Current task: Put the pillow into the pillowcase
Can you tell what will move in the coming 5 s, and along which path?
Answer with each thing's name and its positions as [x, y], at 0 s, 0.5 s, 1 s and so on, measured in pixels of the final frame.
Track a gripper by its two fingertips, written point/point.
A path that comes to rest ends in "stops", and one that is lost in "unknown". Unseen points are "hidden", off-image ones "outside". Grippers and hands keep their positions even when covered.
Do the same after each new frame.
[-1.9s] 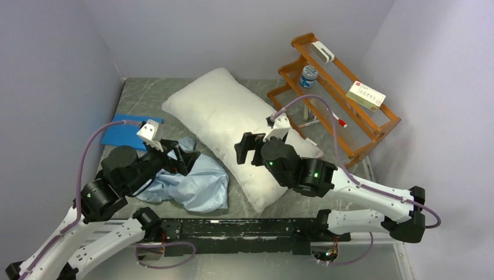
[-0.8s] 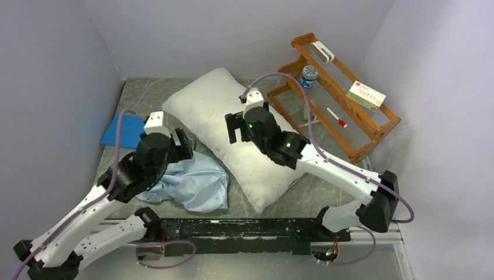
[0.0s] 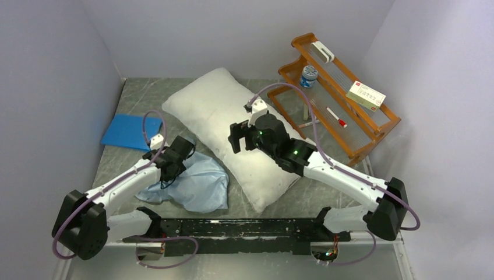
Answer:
light blue pillowcase: [188, 179] [183, 162] [179, 127] [181, 127] [215, 137] [219, 130] [219, 120] [218, 120] [229, 113] [252, 120] [231, 127]
robot's left gripper: [169, 174]/[177, 169] [174, 122]/[174, 122] [174, 94]/[175, 94] [165, 92]/[165, 92] [182, 100]/[194, 99] [181, 112]/[202, 115] [210, 147]/[229, 156] [230, 155]/[242, 162] [203, 123]/[203, 123] [186, 116]/[186, 117] [183, 111]/[183, 112]
robot's right gripper: [229, 137]/[250, 128] [225, 141]/[244, 131] [206, 145]/[219, 134] [227, 124]/[227, 124] [257, 88]/[257, 88] [260, 69]/[260, 69] [262, 55]/[262, 55] [263, 55]/[263, 55] [280, 49]/[280, 49] [309, 48]/[309, 48] [242, 52]/[243, 52]

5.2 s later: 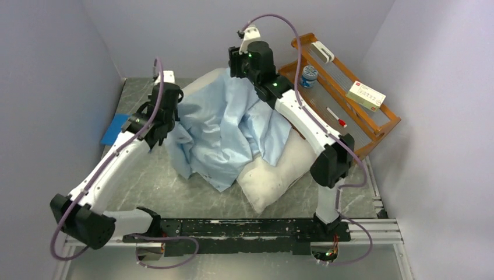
light blue pillowcase: [225, 129] [204, 134] [199, 135] [199, 135] [187, 130] [171, 126] [165, 131] stops
robot's left gripper: [167, 110]/[167, 110] [139, 127]/[139, 127] [162, 107]/[186, 102] [225, 111]/[247, 121] [230, 103]/[231, 103] [155, 35]/[155, 34] [142, 71]/[164, 63] [147, 122]/[169, 116] [159, 140]/[179, 135] [158, 137]/[178, 131] [148, 126]/[168, 117]
robot's right gripper: [229, 62]/[242, 59] [239, 87]/[262, 83] [240, 118]/[259, 116] [257, 119]/[272, 119] [257, 125]/[271, 124] [252, 123]/[266, 122] [240, 124]/[260, 120] [203, 109]/[222, 98] [211, 106]/[211, 106] [228, 104]/[229, 104] [213, 122]/[225, 114]

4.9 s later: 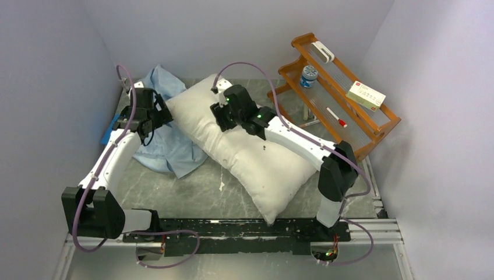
white pillow: [246, 145] [242, 144] [242, 145] [248, 142] [253, 136] [255, 134] [256, 134] [257, 134] [261, 134] stops
robot's left gripper: [148, 126]/[168, 117] [148, 134]/[167, 124] [147, 140]/[166, 131] [155, 145]/[172, 137] [176, 139]/[177, 139] [204, 95]/[205, 94] [177, 107]/[188, 104] [167, 131]/[180, 135] [171, 135]/[182, 143] [173, 139]/[181, 148] [174, 139]/[180, 146]
robot's right gripper: [217, 123]/[226, 116] [193, 110]/[210, 97] [203, 105]/[203, 105] [230, 96]/[230, 95] [243, 99]/[243, 99] [252, 103]/[252, 103] [252, 105]/[252, 105] [254, 105]/[255, 105] [263, 105]/[264, 105] [266, 104]/[267, 104] [267, 103]/[268, 103]

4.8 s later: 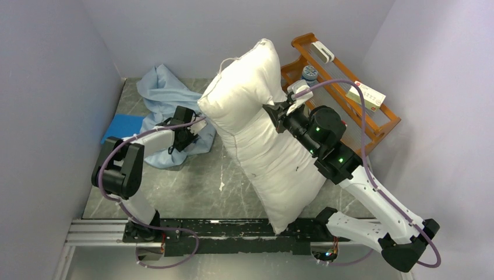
white pillow: [263, 134] [263, 134] [245, 152] [231, 174] [234, 178] [240, 167] [243, 157] [238, 158] [231, 165] [226, 174] [225, 173]
light blue pillowcase: [173, 122] [173, 122] [174, 116] [176, 111] [175, 110] [174, 109] [173, 107] stops
robot's left gripper: [173, 138]/[180, 146] [174, 138]/[174, 138] [158, 107]/[158, 107] [149, 94]/[149, 94] [148, 95]/[148, 95] [150, 106]/[151, 106] [155, 108]/[155, 108] [154, 106]/[154, 106] [155, 111]/[156, 111] [156, 120]/[157, 120] [153, 113]/[153, 113]
robot's right gripper: [266, 104]/[267, 103] [267, 104]/[267, 103] [236, 126]/[236, 126] [203, 170]/[203, 169] [195, 167]/[195, 167] [197, 137]/[197, 137] [209, 118]/[209, 118] [203, 110]/[205, 109] [189, 124]/[201, 108] [174, 150]/[174, 150] [180, 151]/[180, 150]

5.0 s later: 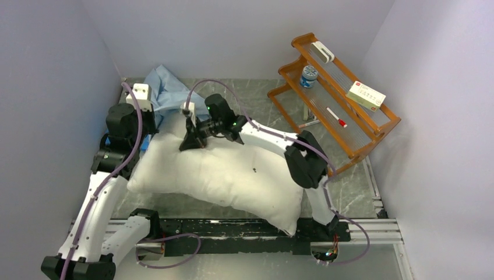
white pillow: [225, 172] [236, 159] [242, 154] [244, 152] [244, 152] [243, 156] [242, 157] [240, 156] [239, 157] [237, 161] [235, 164]
light blue pillowcase: [170, 106] [170, 104] [171, 101] [172, 98] [170, 99] [169, 104] [168, 108] [167, 111] [166, 114] stops
robot's left gripper: [153, 113]/[153, 113] [154, 115]/[155, 115] [154, 116]/[154, 116] [153, 112]/[153, 112] [158, 115]/[158, 116] [178, 140]/[179, 140] [179, 135]/[189, 139] [174, 89]/[194, 94] [188, 85]/[205, 92] [191, 88]/[205, 96] [191, 88]/[206, 97]
robot's right gripper: [180, 149]/[180, 149] [199, 122]/[199, 122] [210, 106]/[210, 106] [217, 104]/[218, 104] [218, 99]/[219, 99] [206, 110]/[206, 110] [195, 114]/[208, 111] [225, 95]/[242, 91] [226, 116]/[236, 114] [218, 122]/[218, 122] [215, 122]/[215, 122]

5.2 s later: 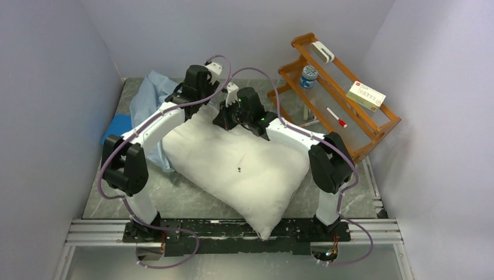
light blue pillowcase: [163, 115] [163, 115] [163, 115] [163, 114] [166, 112] [169, 108] [174, 108] [175, 107] [177, 105] stops
robot's left gripper: [190, 84]/[204, 92] [186, 86]/[198, 94] [192, 88]/[192, 88] [210, 91]/[210, 91] [225, 109]/[225, 109] [215, 102]/[235, 110] [160, 114]/[183, 114] [170, 130]/[172, 130] [189, 125]/[189, 125] [200, 125]/[200, 125] [177, 113]/[192, 116]
robot's right gripper: [213, 122]/[214, 122] [213, 122]/[214, 122] [212, 122]/[212, 122] [214, 121]/[214, 121] [221, 115]/[221, 115] [224, 105]/[233, 108] [206, 125]/[221, 111] [200, 141]/[206, 133] [198, 120]/[198, 120] [202, 105]/[202, 105] [202, 108]/[219, 104]

